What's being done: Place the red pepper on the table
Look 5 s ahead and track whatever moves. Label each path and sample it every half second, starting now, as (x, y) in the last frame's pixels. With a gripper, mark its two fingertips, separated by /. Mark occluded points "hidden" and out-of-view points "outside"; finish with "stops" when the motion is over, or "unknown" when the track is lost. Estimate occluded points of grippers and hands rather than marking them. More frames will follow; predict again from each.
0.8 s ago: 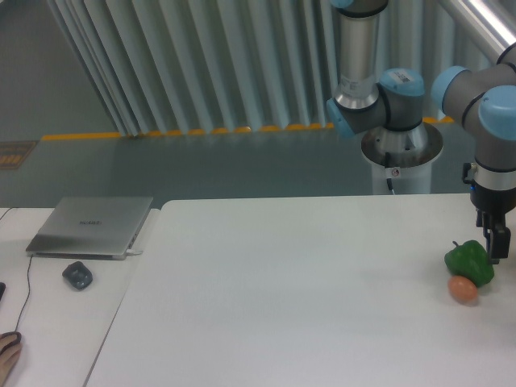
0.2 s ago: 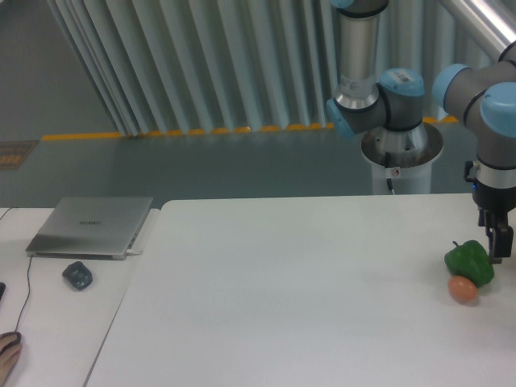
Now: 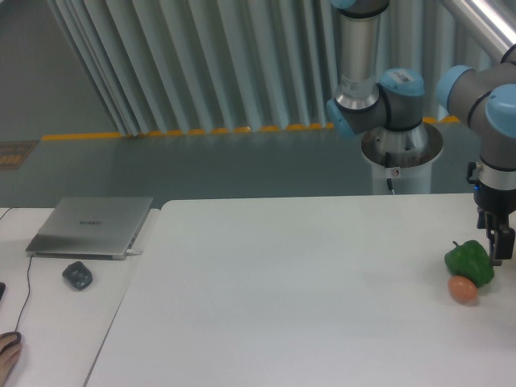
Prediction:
gripper: (494, 265)/(483, 230) (513, 262)/(498, 228) outside outside outside outside outside outside outside outside outside

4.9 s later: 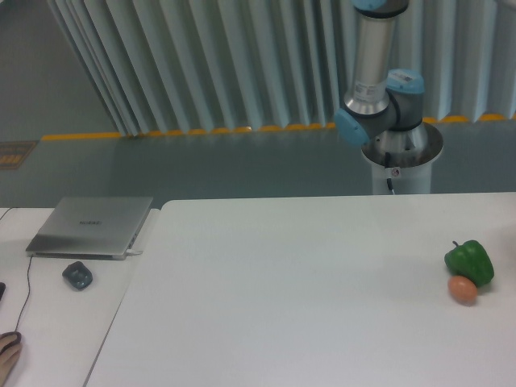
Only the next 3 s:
red bell pepper: hidden hidden (406, 301) (406, 308) (411, 311) (415, 311) (418, 311)
gripper: outside (453, 266)/(440, 258) (408, 305)/(396, 298) (409, 310)/(394, 301) (417, 315)/(398, 304) (425, 316)/(390, 294) (451, 290)/(416, 265)

